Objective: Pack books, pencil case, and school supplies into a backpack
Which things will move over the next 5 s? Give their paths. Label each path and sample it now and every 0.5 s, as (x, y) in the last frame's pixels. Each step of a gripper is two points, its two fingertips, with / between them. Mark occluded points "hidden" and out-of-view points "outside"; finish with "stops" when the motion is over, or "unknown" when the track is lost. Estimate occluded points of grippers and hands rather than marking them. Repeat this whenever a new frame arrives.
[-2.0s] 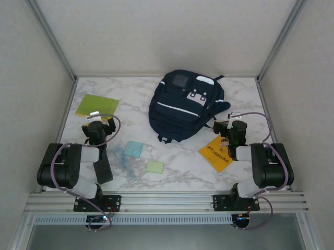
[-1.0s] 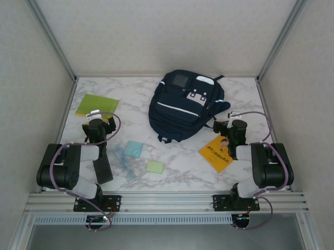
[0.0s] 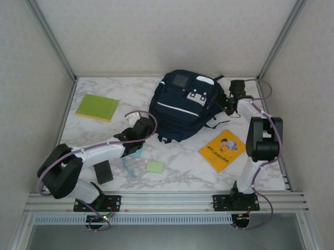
navy backpack: (186, 105) (186, 106) (181, 108) (181, 108) (180, 105) (179, 104) (179, 104) (178, 103) (179, 104) (180, 103) (184, 102)
left gripper: (139, 123)/(156, 124) (153, 117)/(160, 122) (150, 99)/(153, 104) (144, 102)/(150, 104) (177, 128)/(181, 132) (184, 128)/(187, 131) (190, 127)/(193, 131) (194, 126)/(197, 129) (190, 123)/(192, 126) (176, 127)/(177, 130) (170, 125)/(171, 128)
right gripper: (217, 97)/(216, 106) (216, 106)/(218, 111) (205, 118)/(208, 123) (208, 119)/(211, 124) (204, 114)/(207, 120) (203, 111)/(206, 117) (202, 109)/(205, 114) (202, 108)/(204, 113) (203, 111)/(206, 116) (203, 110)/(205, 115) (206, 106)/(210, 114)

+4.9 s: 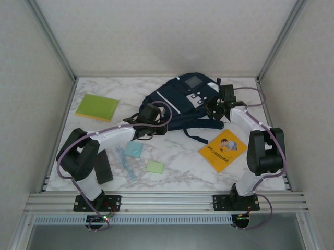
navy backpack: (182, 102) (190, 101) (191, 101) (191, 102) (190, 103) (182, 102) (176, 101) (177, 101) (175, 101) (174, 100) (173, 98)
left gripper: (165, 126)/(166, 129) (188, 120)/(189, 123) (181, 121)/(182, 124) (174, 122)/(174, 125) (169, 124)/(169, 127) (170, 127)/(170, 130) (175, 129)/(175, 132) (173, 130)/(172, 133) (168, 130)/(167, 133) (167, 128)/(166, 131) (166, 126)/(165, 129)
right gripper: (207, 106)/(209, 111) (205, 104)/(216, 122) (200, 109)/(208, 122) (194, 114)/(201, 123) (191, 116)/(195, 122) (192, 110)/(194, 115) (197, 101)/(202, 109) (190, 115)/(200, 128) (184, 120)/(189, 127) (189, 112)/(192, 118) (193, 105)/(196, 109)

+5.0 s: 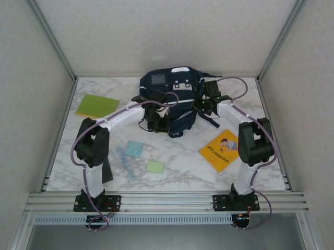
navy backpack: (173, 98) (174, 99) (175, 100) (173, 101) (173, 99) (180, 99) (182, 99) (181, 101) (178, 100) stops
left gripper: (166, 126)/(165, 129) (173, 126)/(172, 128) (173, 129)/(171, 131) (159, 127)/(157, 129) (151, 118)/(150, 121) (166, 118)/(165, 120) (176, 120)/(175, 123) (172, 123)/(171, 126) (161, 119)/(160, 122) (154, 117)/(153, 120) (150, 114)/(148, 116)
right gripper: (193, 105)/(196, 109) (190, 108)/(197, 120) (191, 116)/(197, 126) (193, 119)/(196, 125) (194, 116)/(197, 121) (195, 101)/(204, 111) (192, 111)/(205, 128) (192, 123)/(197, 129) (188, 124)/(192, 128) (187, 123)/(190, 127) (187, 122)/(190, 126)

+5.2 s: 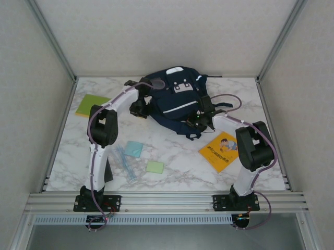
orange picture book: (223, 151) (223, 151) (223, 151) (222, 149) (220, 145) (217, 142) (216, 140) (214, 137) (212, 135) (211, 132) (205, 127)
left gripper: (147, 111)/(146, 114) (169, 119)/(167, 124) (191, 127)/(188, 134) (205, 133)/(201, 141) (208, 135)/(204, 143) (209, 136)/(205, 144) (208, 135)/(203, 144) (207, 134)/(202, 142) (204, 124)/(194, 133) (197, 114)/(183, 126) (194, 114)/(182, 127)
right gripper: (187, 121)/(190, 125) (200, 129)/(207, 137) (213, 138)/(223, 150) (221, 143)/(231, 156) (222, 142)/(229, 154) (222, 142)/(227, 151) (222, 141)/(226, 148) (222, 139)/(225, 144) (220, 131)/(222, 134) (216, 121)/(218, 124) (208, 113)/(210, 116)

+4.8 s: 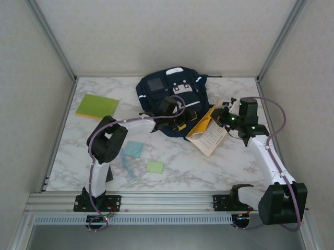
orange picture book: (208, 128) (202, 127) (193, 116) (192, 117) (192, 118) (186, 110) (178, 97) (182, 99) (209, 103) (225, 107) (224, 108)
left gripper: (195, 114)/(183, 127) (193, 114)/(182, 127) (183, 109)/(174, 126) (184, 112)/(177, 124) (186, 115)/(181, 122) (183, 109)/(181, 112) (178, 98)/(176, 102) (180, 97)/(178, 100) (183, 105)/(179, 110) (185, 113)/(181, 118) (186, 118)/(184, 121)
right gripper: (211, 114)/(213, 117) (204, 111)/(206, 114) (199, 106)/(201, 109) (201, 110)/(202, 114) (202, 115)/(204, 118) (200, 107)/(216, 124) (187, 104)/(192, 123) (190, 107)/(193, 114) (213, 110)/(215, 115) (227, 113)/(228, 116) (227, 115)/(228, 119)

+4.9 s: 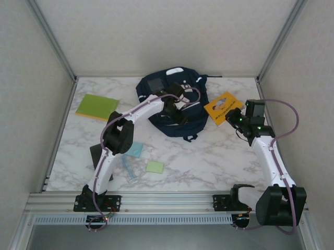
navy backpack: (174, 101) (175, 100) (177, 100) (178, 102) stops
orange picture book: (223, 108) (228, 108) (230, 108) (219, 105) (197, 102) hidden hidden hidden hidden hidden hidden
green notebook with yellow spine: (97, 107) (97, 107) (97, 107) (97, 107) (97, 107) (97, 107) (97, 107) (97, 107) (97, 107) (97, 107) (110, 113)
left gripper: (187, 120)/(184, 123) (183, 111)/(181, 114) (180, 103)/(178, 105) (180, 93)/(177, 96) (181, 86)/(178, 89) (181, 86)/(175, 91) (181, 90)/(170, 97) (169, 89)/(154, 98) (116, 81)/(103, 91) (95, 89)/(84, 99) (107, 103)/(94, 111)
right gripper: (226, 115)/(228, 118) (229, 117)/(231, 120) (231, 117)/(232, 121) (222, 114)/(224, 117) (201, 109)/(203, 113) (195, 104)/(198, 108) (199, 97)/(202, 104) (199, 93)/(203, 100) (184, 94)/(187, 102) (178, 96)/(179, 104) (168, 97)/(169, 106)

